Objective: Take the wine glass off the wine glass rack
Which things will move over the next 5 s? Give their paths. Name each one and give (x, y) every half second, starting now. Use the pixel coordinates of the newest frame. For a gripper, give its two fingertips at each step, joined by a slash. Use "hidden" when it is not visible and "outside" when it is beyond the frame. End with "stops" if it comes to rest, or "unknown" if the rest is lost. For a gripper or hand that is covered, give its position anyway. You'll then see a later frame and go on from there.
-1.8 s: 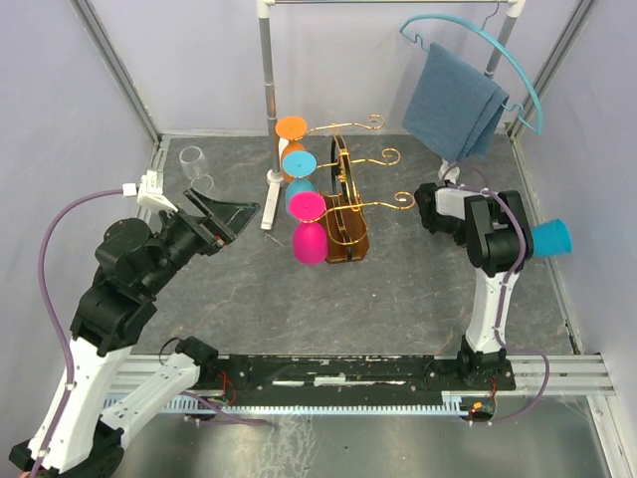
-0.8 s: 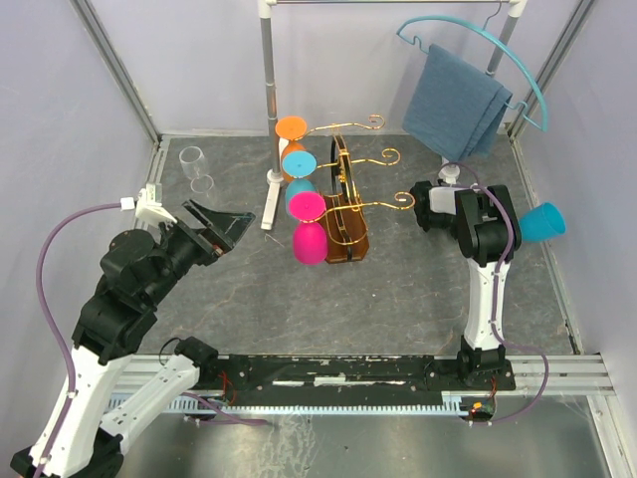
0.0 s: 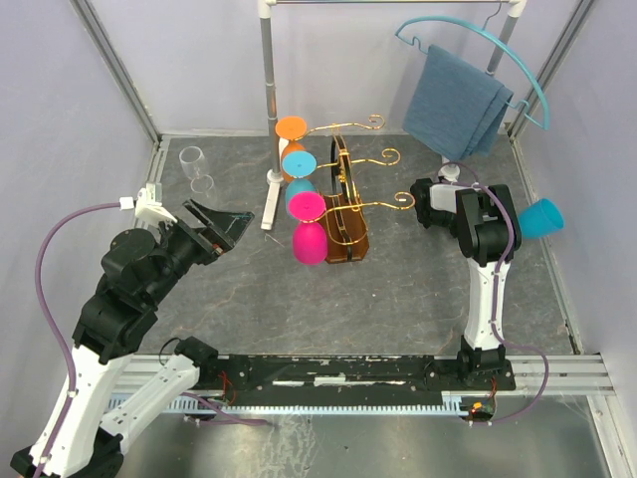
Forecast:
bright blue wine glass: (530, 223) (530, 226) (530, 230) (524, 233) (504, 237) (500, 241) (496, 244) (502, 246) (530, 241) (532, 235) (531, 232)
pink wine glass: (309, 228) (309, 228) (309, 228) (309, 228) (309, 228) (304, 228) (298, 227) stops
robot's left gripper: (230, 226)/(251, 213) (227, 225)/(249, 212) (225, 222)/(248, 208) (223, 227)/(247, 210) (217, 228)/(241, 213) (218, 228)/(241, 213) (216, 232)/(238, 217) (215, 233)/(237, 218) (213, 231)/(236, 217) (215, 229)/(240, 213) (217, 228)/(241, 211)
robot's right gripper: (492, 235)/(492, 235) (492, 237)/(492, 237) (491, 242)/(491, 242) (484, 245)/(484, 245) (468, 250)/(468, 250) (463, 255)/(463, 255) (447, 253)/(447, 253) (468, 257)/(468, 257) (493, 248)/(493, 248) stops

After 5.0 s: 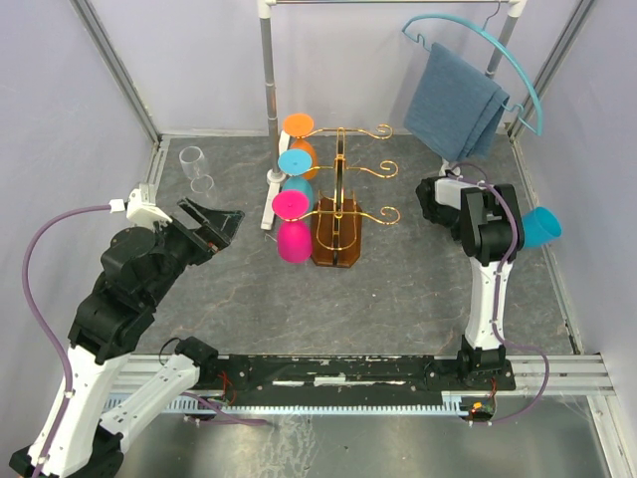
bright blue wine glass: (530, 232) (520, 232) (513, 234) (509, 238) (507, 240) stops
robot's left gripper: (217, 228)/(241, 212) (216, 227)/(241, 211) (215, 226)/(240, 210) (215, 226)/(240, 210) (215, 226)/(240, 210) (212, 225)/(238, 208) (223, 215)/(254, 199) (256, 200)/(278, 189) (275, 201)/(283, 198) (283, 196)/(283, 196) (281, 203)/(281, 203)
robot's right gripper: (489, 246)/(492, 245) (483, 251)/(485, 250) (480, 255)/(482, 254) (474, 258)/(480, 256) (454, 258)/(464, 257) (424, 230)/(431, 230) (409, 171)/(413, 171) (397, 177)/(401, 176) (405, 173)/(410, 172) (408, 173)/(414, 172) (414, 172)/(421, 170)

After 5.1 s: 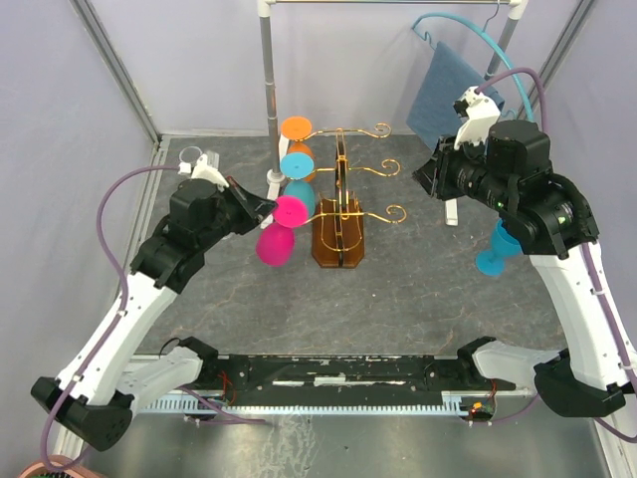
pink wine glass: (282, 231) (285, 231) (291, 214) (241, 193) (257, 177) (275, 190) (268, 190) (264, 188) (265, 188) (261, 185) (271, 181)
robot's left gripper: (275, 204)/(275, 204) (281, 210)/(281, 210) (290, 193)/(290, 193) (238, 175)/(238, 175) (254, 172)/(254, 172) (272, 209)/(272, 209) (265, 212)/(265, 212) (264, 211)/(264, 211) (265, 212)/(265, 212) (263, 214)/(263, 214) (237, 191)/(261, 240)
robot's right gripper: (414, 172)/(421, 170) (413, 173)/(420, 172) (414, 175)/(420, 173) (413, 176)/(419, 175) (349, 167)/(357, 169) (297, 127)/(301, 161) (296, 134)/(303, 167) (283, 144)/(291, 176) (253, 159)/(265, 191) (245, 155)/(254, 184) (250, 149)/(258, 177)

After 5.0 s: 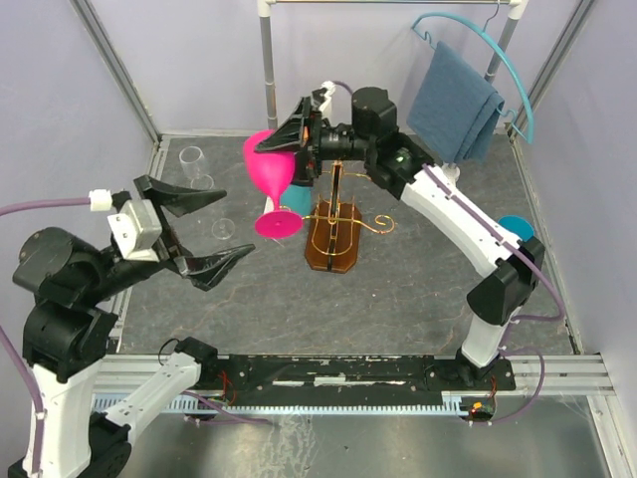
pink wine glass: (272, 180) (405, 180) (450, 189) (429, 200) (424, 204) (422, 205) (423, 207) (426, 212) stops
robot's left gripper: (230, 191)/(255, 239) (218, 190)/(249, 234) (227, 190)/(257, 230) (229, 189)/(262, 212) (222, 191)/(257, 206) (216, 191)/(252, 205) (219, 191)/(255, 205) (218, 188)/(254, 200) (244, 159)/(277, 156) (266, 163)/(282, 155) (279, 155)/(286, 151)
robot's right gripper: (258, 148)/(268, 173) (405, 148)/(436, 151) (438, 183)/(474, 187) (418, 182)/(449, 185) (413, 183)/(441, 188) (413, 184)/(441, 190) (412, 185)/(445, 191) (427, 185)/(462, 193) (434, 189)/(472, 192) (431, 202)/(468, 202) (433, 203)/(470, 203)

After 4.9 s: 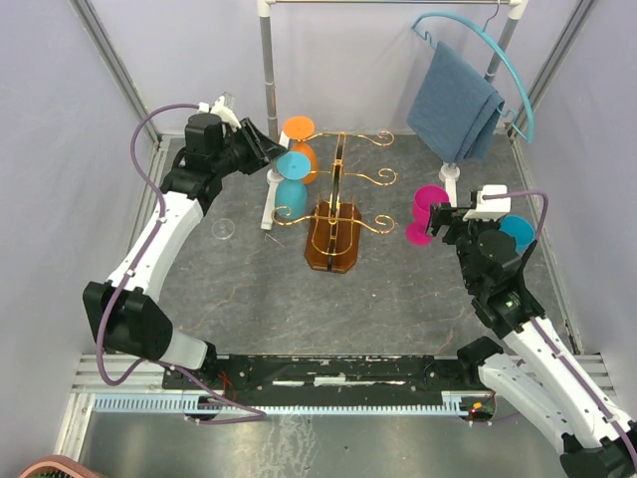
light blue wine glass: (292, 186) (291, 184) (287, 175) (273, 180) (281, 185) (288, 167) (235, 146) (254, 141) (263, 167) stops
robot's left gripper: (279, 154)/(286, 150) (283, 158)/(288, 155) (290, 154)/(290, 154) (273, 156)/(273, 156) (278, 164)/(278, 164) (284, 146)/(284, 146) (232, 130)/(232, 130) (258, 157)/(258, 157) (255, 212)/(255, 212) (258, 209)/(258, 209) (258, 206)/(258, 206)
robot's right gripper: (432, 203)/(469, 203) (435, 202)/(472, 203) (435, 202)/(473, 203) (434, 202)/(472, 204) (433, 202)/(471, 204) (432, 202)/(470, 203) (412, 188)/(448, 184) (336, 154)/(354, 164) (294, 136)/(290, 169) (294, 125)/(284, 158) (275, 123)/(264, 154)

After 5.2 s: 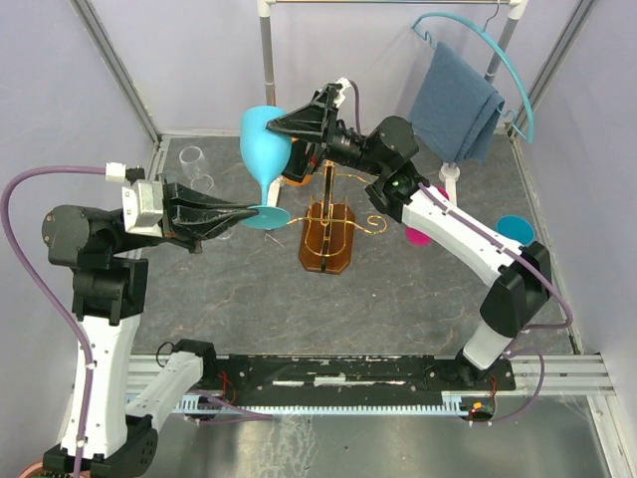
light blue wine glass: (265, 163) (266, 163) (345, 190) (445, 225) (457, 249) (445, 246) (438, 248) (433, 251) (430, 255) (427, 259) (427, 261)
robot's left gripper: (258, 205)/(258, 205) (254, 180)/(263, 226) (230, 168)/(254, 222) (227, 157)/(255, 202) (236, 160)/(262, 197) (240, 158)/(265, 191) (240, 157)/(265, 190) (241, 158)/(265, 189) (241, 157)/(265, 189) (239, 158)/(264, 188) (243, 139)/(266, 140)
robot's right gripper: (267, 126)/(258, 157) (262, 130)/(256, 155) (337, 125)/(342, 140) (437, 204)/(467, 207) (446, 232)/(478, 238) (434, 229)/(465, 234) (425, 234)/(455, 241) (423, 233)/(452, 242) (420, 235)/(453, 245) (415, 240)/(451, 247) (428, 231)/(470, 240)

